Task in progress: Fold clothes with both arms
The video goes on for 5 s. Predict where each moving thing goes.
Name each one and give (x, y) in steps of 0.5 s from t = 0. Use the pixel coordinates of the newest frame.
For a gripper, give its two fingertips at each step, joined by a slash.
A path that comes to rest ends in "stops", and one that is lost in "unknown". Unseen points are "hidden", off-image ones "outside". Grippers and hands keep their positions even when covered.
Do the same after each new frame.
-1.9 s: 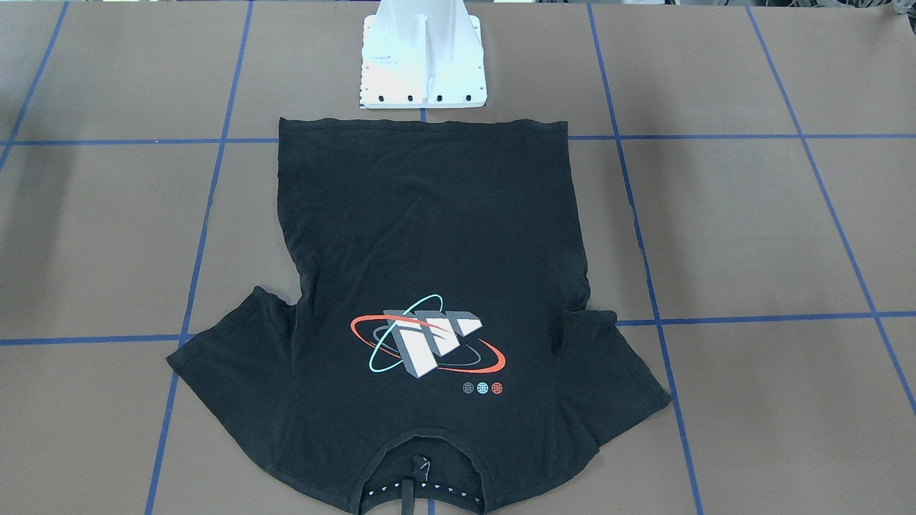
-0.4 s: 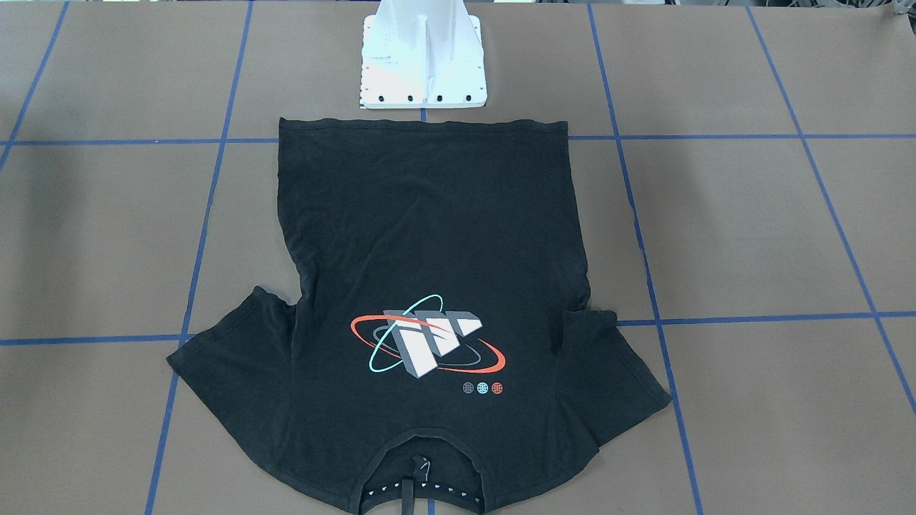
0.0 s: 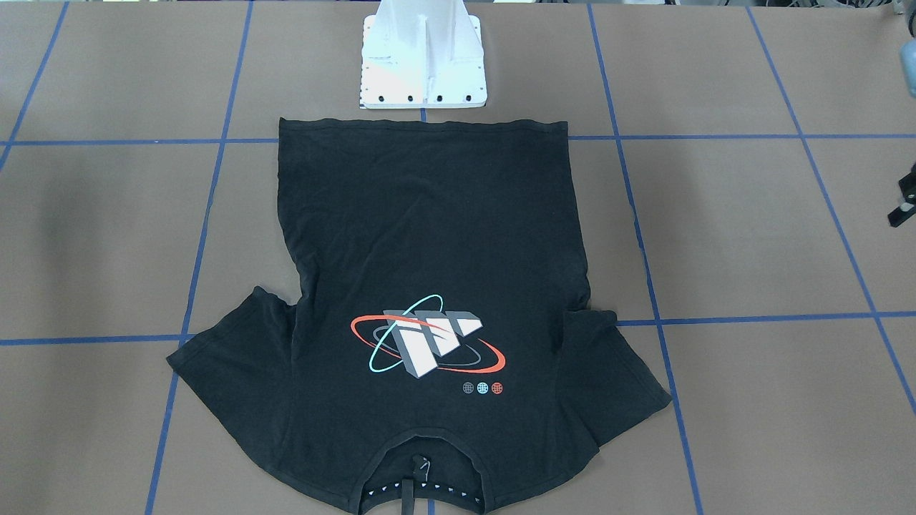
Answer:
robot's left gripper: outside/(892, 223) (889, 294)/(829, 270) (829, 325)/(774, 303) (763, 347)/(713, 329) (751, 353)/(700, 336) (742, 352)/(693, 335) stops
robot's right gripper: outside outside (81, 352)/(15, 368) (154, 360)/(96, 378) (194, 350)/(141, 368) (199, 353)/(152, 369) (201, 358)/(159, 372) (199, 360)/(166, 370) (196, 361)/(173, 368) stops

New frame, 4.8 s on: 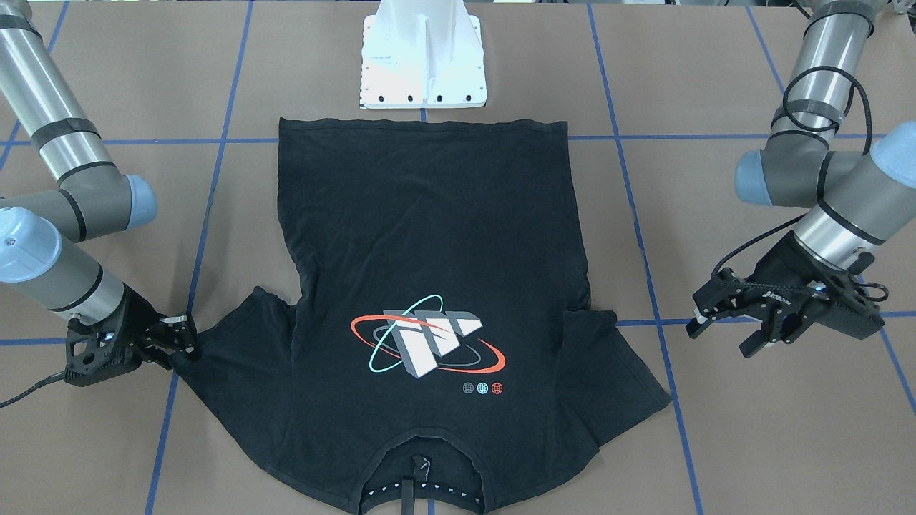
robot's left gripper: (740, 352)/(690, 334) (740, 352)/(690, 334) (740, 352)/(690, 334) (740, 352)/(690, 334) (742, 353)/(692, 334) (742, 352)/(692, 334) (742, 352)/(692, 334) (742, 353)/(692, 334) (736, 358)/(686, 340) (710, 382)/(659, 370) (706, 411)/(660, 405)
robot's right gripper: (197, 356)/(174, 363) (194, 356)/(173, 362) (187, 360)/(186, 360) (210, 364)/(210, 364) (286, 367)/(285, 367) (333, 406)/(332, 406) (367, 414)/(366, 414) (368, 419)/(367, 420) (398, 407)/(364, 411) (354, 362)/(296, 371) (318, 331)/(261, 343)

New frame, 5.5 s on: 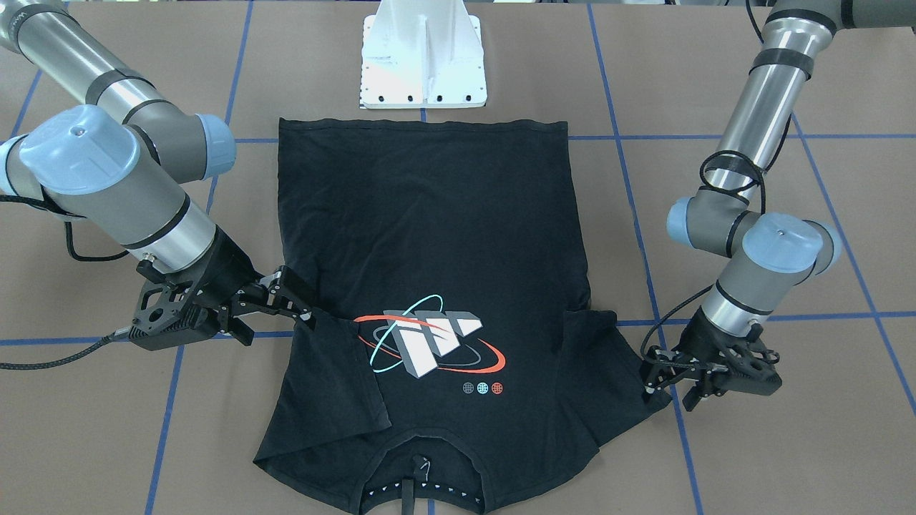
robot's left gripper: (685, 407)/(646, 401) (672, 402)/(641, 397) (670, 401)/(643, 397) (658, 401)/(655, 400) (654, 404)/(653, 404) (609, 394)/(609, 394) (502, 392)/(502, 392) (472, 391)/(471, 391) (483, 376)/(448, 377) (527, 288)/(485, 282) (592, 214)/(556, 206)
robot's right gripper: (312, 328)/(255, 340) (311, 329)/(254, 340) (309, 332)/(252, 343) (308, 333)/(251, 344) (307, 335)/(250, 345) (306, 336)/(249, 346) (306, 336)/(249, 346) (305, 337)/(248, 347) (307, 334)/(251, 343) (314, 290)/(259, 299) (302, 207)/(251, 215)

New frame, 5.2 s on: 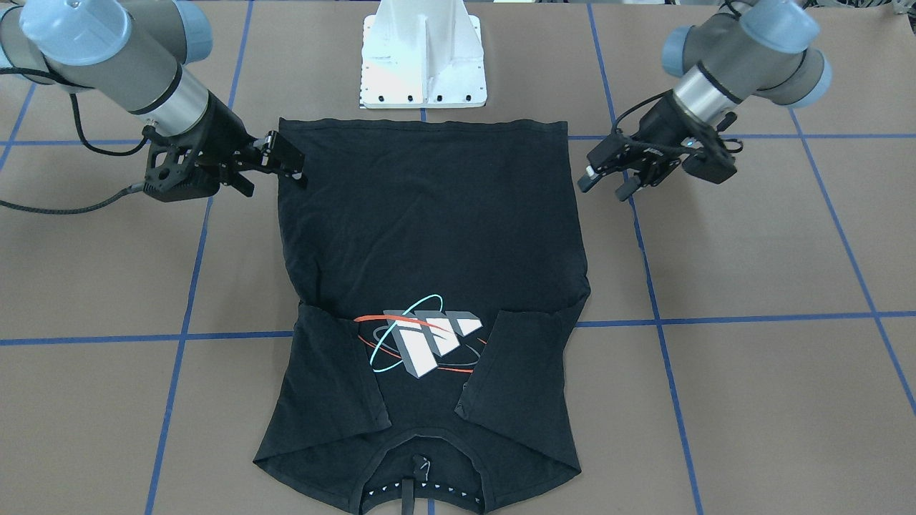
robot's left gripper: (618, 198)/(583, 189) (651, 179)/(620, 168) (652, 168)/(621, 154) stops
robot's right gripper: (304, 185)/(255, 191) (316, 144)/(271, 151) (309, 117)/(265, 123) (308, 119)/(265, 124) (311, 121)/(268, 125) (309, 122)/(272, 125) (304, 122)/(275, 125) (300, 123)/(275, 125) (297, 124)/(274, 126) (292, 126)/(274, 127) (286, 127)/(282, 127)

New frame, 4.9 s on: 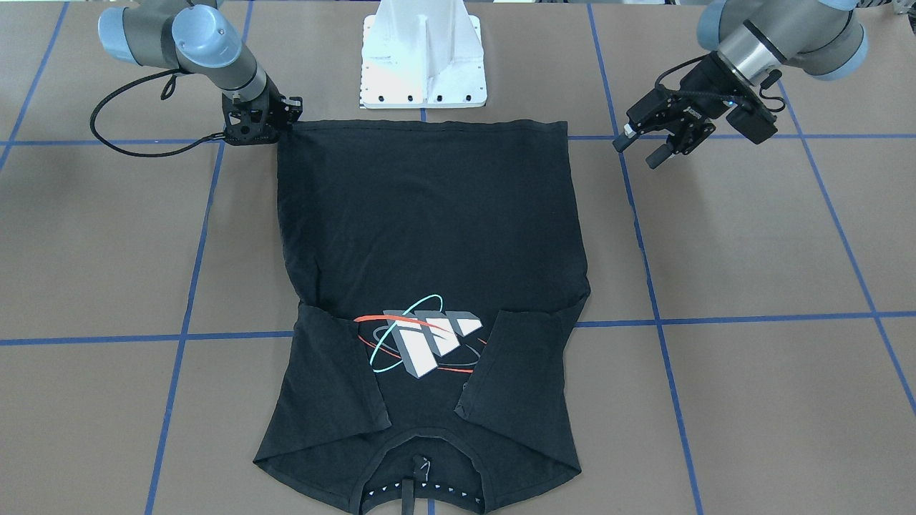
robot's left gripper: (646, 166)/(616, 150) (645, 166)/(615, 150) (642, 158)/(612, 142) (610, 141)/(582, 131) (581, 130)/(553, 125) (574, 130)/(546, 126) (572, 130)/(544, 127) (566, 130)/(537, 129) (565, 130)/(536, 128) (562, 125)/(533, 124) (556, 126)/(532, 125)
robot's right gripper: (290, 126)/(277, 127) (290, 122)/(288, 122) (299, 115)/(298, 116) (310, 107)/(309, 108) (312, 105)/(311, 105) (315, 106)/(314, 106) (314, 104)/(313, 104) stops

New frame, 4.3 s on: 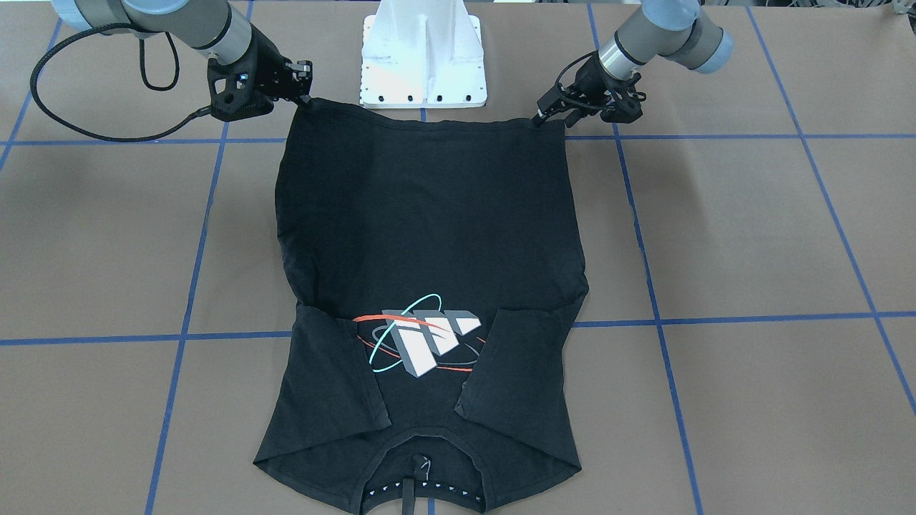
black printed T-shirt: (425, 309) (425, 308) (425, 308) (426, 304) (426, 301) (432, 261) (434, 229) (435, 235) (438, 255) (440, 278) (443, 303)
robot's left gripper: (563, 126)/(534, 125) (559, 126)/(533, 124) (551, 126)/(533, 126) (543, 125)/(541, 125) (546, 104)/(544, 104) (548, 62)/(547, 62) (549, 34)/(548, 33) (556, 39)/(555, 39) (568, 77)/(567, 77) (615, 153)/(614, 153) (618, 247)/(617, 247)
robot's right gripper: (309, 104)/(307, 104) (308, 104)/(307, 104) (306, 103)/(305, 103) (305, 103)/(304, 103) (305, 98)/(304, 98) (291, 61)/(290, 61) (258, 42)/(257, 43) (271, 57)/(270, 57) (274, 100)/(273, 101) (259, 170)/(258, 170) (261, 253)/(260, 253)

